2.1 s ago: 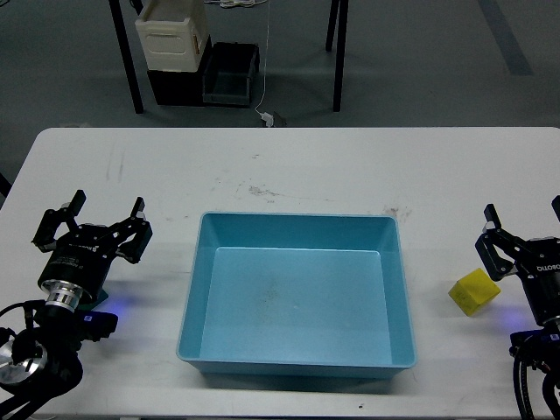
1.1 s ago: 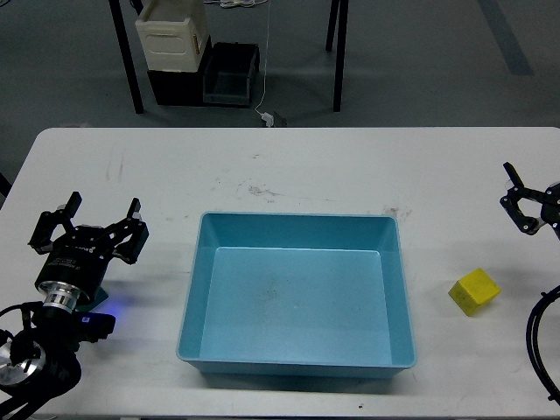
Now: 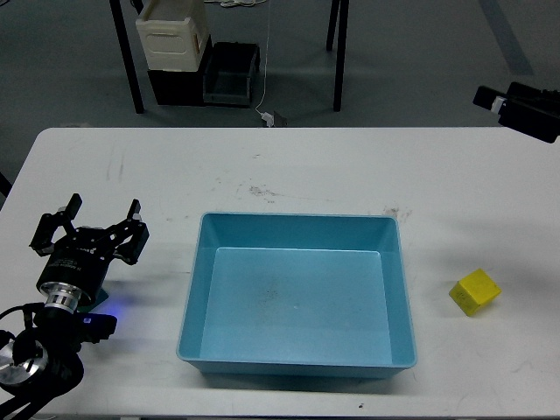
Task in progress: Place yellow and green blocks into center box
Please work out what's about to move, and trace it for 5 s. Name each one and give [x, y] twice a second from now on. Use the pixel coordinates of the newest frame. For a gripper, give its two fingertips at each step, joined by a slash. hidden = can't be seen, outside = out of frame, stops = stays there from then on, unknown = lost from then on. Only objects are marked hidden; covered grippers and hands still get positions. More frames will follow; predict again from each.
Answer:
yellow block: [474, 292] [474, 292] [474, 292] [474, 292] [474, 292] [474, 290] [489, 216] [405, 94] [320, 192] [314, 277] [331, 297]
left gripper: [76, 196]/[136, 202] [74, 199]/[133, 204] [75, 201]/[134, 205] [74, 201]/[134, 206] [72, 201]/[132, 206] [72, 201]/[131, 206] [73, 202]/[132, 207] [70, 200]/[130, 203] [68, 197]/[127, 201] [64, 194]/[123, 197] [54, 189]/[116, 191]
right gripper: [477, 96]/[512, 88] [498, 213]/[533, 181] [502, 277]/[533, 240] [482, 297]/[510, 261] [468, 309]/[494, 273] [468, 305]/[491, 277] [482, 229]/[506, 208] [399, 116]/[426, 77] [320, 212]/[332, 172] [316, 292]/[321, 252] [322, 282]/[331, 234]

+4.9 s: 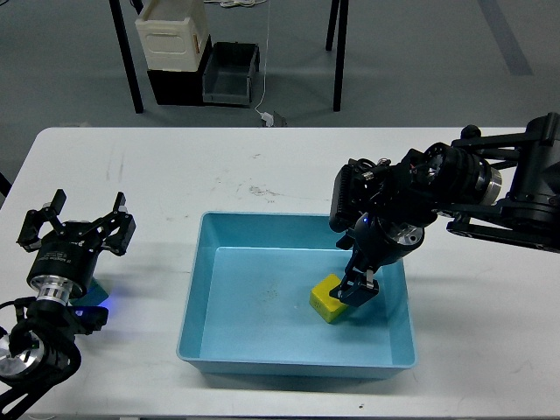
green block: [83, 291] [83, 291] [83, 291] [83, 291] [83, 291] [83, 291] [83, 291] [83, 290] [78, 277] [114, 160] [194, 219]
left gripper: [60, 192]/[121, 194] [8, 165]/[75, 168] outside outside [91, 110]/[99, 112] [89, 219]/[115, 255] [79, 249]/[104, 289] [72, 265]/[95, 301] [69, 261]/[91, 286] [100, 147]/[125, 171] [186, 202]/[203, 234]
right gripper: [333, 293]/[339, 244] [239, 192]/[268, 153] [305, 100]/[319, 93] [401, 15]/[395, 41] [535, 54]/[503, 89] [534, 134]/[539, 160] [532, 152]/[543, 176] [531, 156]/[542, 179] [534, 157]/[544, 179] stops

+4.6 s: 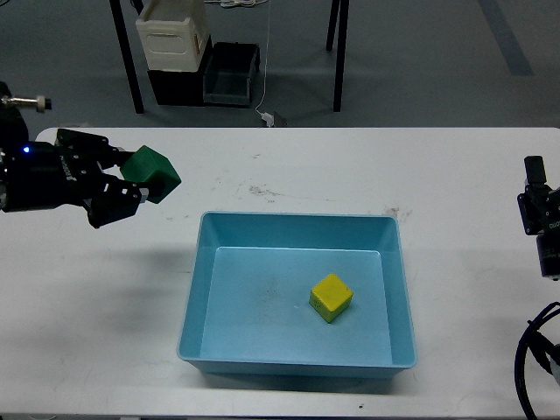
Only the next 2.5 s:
green block: [150, 174] [206, 232] [251, 280] [254, 282] [257, 284] [259, 285]
left gripper: [137, 158]/[161, 188] [199, 214]/[214, 247] [241, 244]/[252, 281] [200, 169]/[226, 211] [160, 94]/[199, 141] [99, 73]/[160, 116]
right gripper: [533, 159]/[543, 182] [534, 161]/[545, 183] [530, 161]/[546, 180] [508, 158]/[549, 161] [485, 156]/[551, 142] [481, 157]/[558, 140]

